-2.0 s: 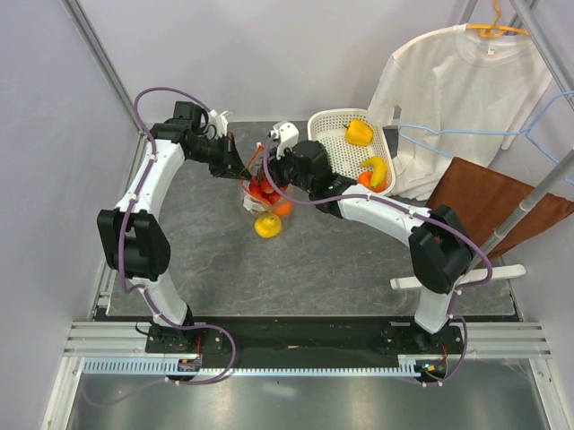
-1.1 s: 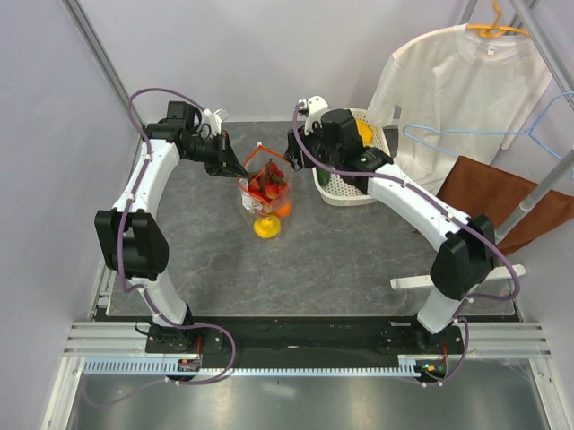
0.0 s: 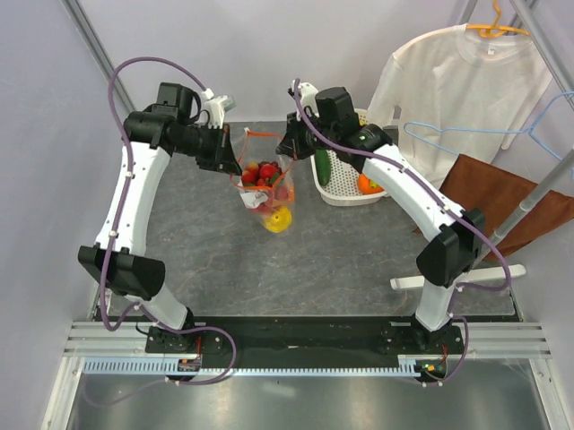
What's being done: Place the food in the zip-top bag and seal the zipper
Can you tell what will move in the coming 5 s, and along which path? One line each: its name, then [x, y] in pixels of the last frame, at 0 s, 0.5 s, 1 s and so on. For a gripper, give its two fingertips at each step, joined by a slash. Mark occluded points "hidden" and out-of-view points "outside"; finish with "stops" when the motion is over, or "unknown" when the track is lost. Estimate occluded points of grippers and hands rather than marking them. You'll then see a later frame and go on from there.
clear zip-top bag with orange zipper: [265, 182] [268, 201] [268, 200] [268, 198] [267, 196] [269, 197] [259, 193] stops
bunch of red berries with leaves: [264, 176] [266, 197] [266, 197] [267, 196] [267, 194] [269, 193] [263, 191] stops
round yellow fruit: [277, 219] [283, 235] [285, 233] [287, 230] [288, 226] [289, 224] [278, 219] stops
robot's left gripper: [243, 172]/[243, 172] [254, 196]/[254, 196] [202, 162]/[211, 158] [219, 169]/[224, 182] [234, 168]/[234, 170] [232, 171]/[232, 171] [228, 163]/[228, 163] [228, 166]/[228, 166] [228, 167]/[228, 167] [227, 168]/[227, 168] [221, 163]/[221, 163]
robot's right gripper: [278, 150]/[278, 150] [273, 169]/[273, 169] [269, 171]/[269, 171] [265, 169]/[265, 169] [261, 167]/[261, 167] [255, 159]/[262, 132] [226, 158]/[230, 137] [223, 160]/[226, 147] [223, 166]/[225, 155] [225, 161]/[225, 161] [242, 163]/[242, 163]

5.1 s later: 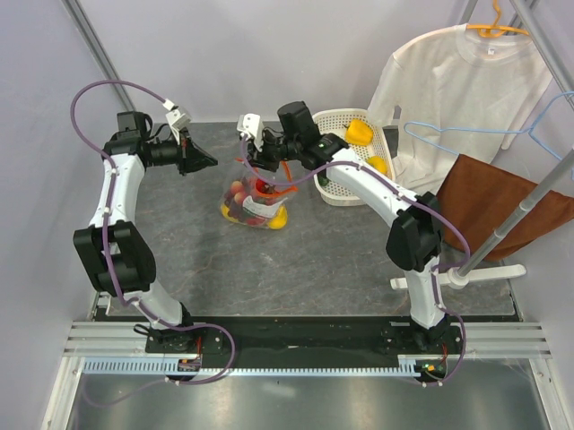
clear zip-top bag with orange zipper: [257, 195] [259, 195] [259, 197] [258, 197] [246, 191] [247, 189] [247, 190] [244, 197] [240, 206] [240, 212] [239, 214]
bunch of red berries with leaves: [264, 193] [265, 193] [262, 197] [261, 197] [251, 197] [252, 195] [253, 196] [250, 203] [246, 210] [244, 218] [242, 221]
round yellow fruit: [276, 218] [277, 218] [278, 218] [278, 219] [268, 213] [269, 212] [271, 213] [272, 216] [269, 222] [266, 229] [263, 233]
robot's left gripper: [218, 162]/[218, 162] [222, 155]/[225, 166] [226, 156]/[229, 168] [229, 168]/[229, 168] [206, 159]/[206, 159] [203, 158]/[203, 158] [204, 158]/[204, 158] [190, 149]/[203, 146] [208, 202]/[216, 186] [219, 203]/[225, 189] [222, 205]/[225, 199]
robot's right gripper: [246, 163]/[246, 162] [248, 163]/[248, 162] [233, 167]/[233, 167] [234, 167]/[234, 167] [244, 168]/[244, 167] [285, 174]/[285, 174] [295, 181]/[295, 180] [284, 192]/[284, 192] [262, 202]/[262, 202] [248, 218]/[248, 217] [242, 226]/[242, 225]

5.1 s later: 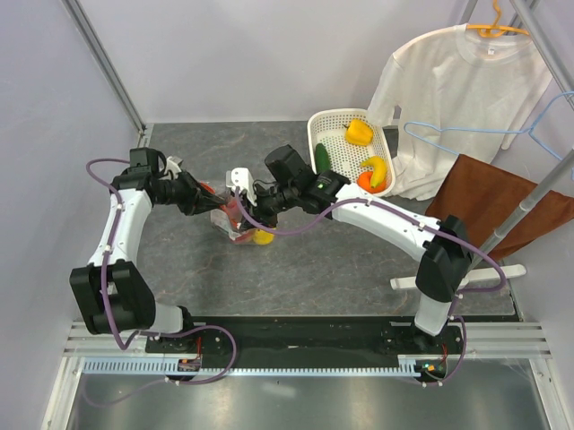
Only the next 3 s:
clear zip-top bag with orange zipper: [239, 214] [232, 194] [233, 174] [236, 185] [243, 201] [248, 213] [253, 226]
bunch of red berries with leaves: [241, 221] [237, 199] [237, 178] [235, 190] [240, 206] [244, 219] [248, 231]
round yellow fruit: [263, 234] [247, 227] [232, 205] [220, 201] [218, 206] [219, 210] [220, 214]
robot's left gripper: [224, 203]/[224, 203] [223, 168]/[223, 168] [227, 155]/[227, 155] [234, 169]/[234, 169] [256, 247]/[256, 247] [260, 205]/[272, 226] [229, 170]/[248, 175]
robot's right gripper: [241, 227]/[241, 227] [244, 222]/[249, 195] [281, 165]/[298, 151] [291, 148]/[309, 138] [295, 155]/[313, 145] [296, 156]/[314, 146] [311, 154]/[332, 138]

